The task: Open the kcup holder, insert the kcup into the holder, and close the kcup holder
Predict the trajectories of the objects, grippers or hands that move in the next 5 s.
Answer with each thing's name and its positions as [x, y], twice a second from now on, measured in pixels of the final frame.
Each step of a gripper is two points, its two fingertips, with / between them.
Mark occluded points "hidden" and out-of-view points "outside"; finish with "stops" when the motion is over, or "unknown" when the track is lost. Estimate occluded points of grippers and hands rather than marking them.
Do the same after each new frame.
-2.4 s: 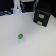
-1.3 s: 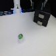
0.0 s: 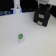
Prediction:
black k-cup holder drawer with silver handle: [42, 15] [42, 15] [42, 15] [42, 15] [42, 15] [42, 16] [42, 17] [41, 18] [41, 20] [41, 21] [40, 22]
robot gripper with teal fingertips: [39, 10]/[46, 13] [39, 14]/[46, 17] [38, 16]/[45, 19] [38, 17]/[44, 19] [39, 17]/[44, 18] [39, 17]/[44, 19] [38, 19]/[43, 21] [37, 22]/[43, 24] [36, 25]/[42, 27] [35, 27]/[42, 30] [34, 28]/[41, 33]

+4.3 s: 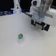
robot gripper with teal fingertips: [35, 26]/[42, 29] [34, 28]/[42, 32] [32, 28]/[40, 34] [29, 28]/[36, 37] [25, 30]/[28, 40] [23, 31]/[25, 42] [21, 35]/[22, 45] [22, 34]/[23, 43] [21, 34]/[22, 42] [20, 35]/[21, 42] [20, 35]/[21, 41]

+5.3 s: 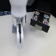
white k-cup with green lid: hidden [23, 35] [28, 26] [33, 18] [39, 13] [43, 11] [45, 11] [44, 12] [43, 14] [42, 14] [42, 13]
robot gripper with teal fingertips: [20, 35]/[21, 40] [22, 32]/[23, 36] [26, 23]/[28, 29] [32, 15]/[35, 19] [37, 10]/[41, 13] [40, 9]/[45, 11] [42, 9]/[47, 11] [42, 11]/[47, 12] [41, 13]/[46, 14] [40, 12]/[45, 14] [39, 12]/[44, 13]

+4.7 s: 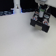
white k-cup with green lid: [41, 13] [42, 13] [42, 14] [42, 14] [41, 16] [41, 17] [41, 18] stops
robot gripper with teal fingertips: [39, 12]/[44, 13] [39, 12]/[44, 13] [40, 12]/[45, 14] [40, 12]/[45, 14] [39, 15]/[44, 16] [39, 17]/[44, 18] [38, 16]/[46, 19] [38, 14]/[47, 17] [36, 15]/[46, 18] [34, 20]/[44, 24] [33, 26]/[43, 30]

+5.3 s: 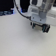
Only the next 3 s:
black k-cup holder drawer with silver handle: [41, 22] [41, 21] [41, 20] [41, 19] [42, 17] [42, 15] [42, 15]
robot gripper with teal fingertips: [34, 28]/[43, 32] [35, 27]/[45, 30] [37, 26]/[46, 28] [39, 25]/[47, 26] [41, 22]/[48, 22] [43, 18]/[49, 18] [43, 16]/[50, 16]

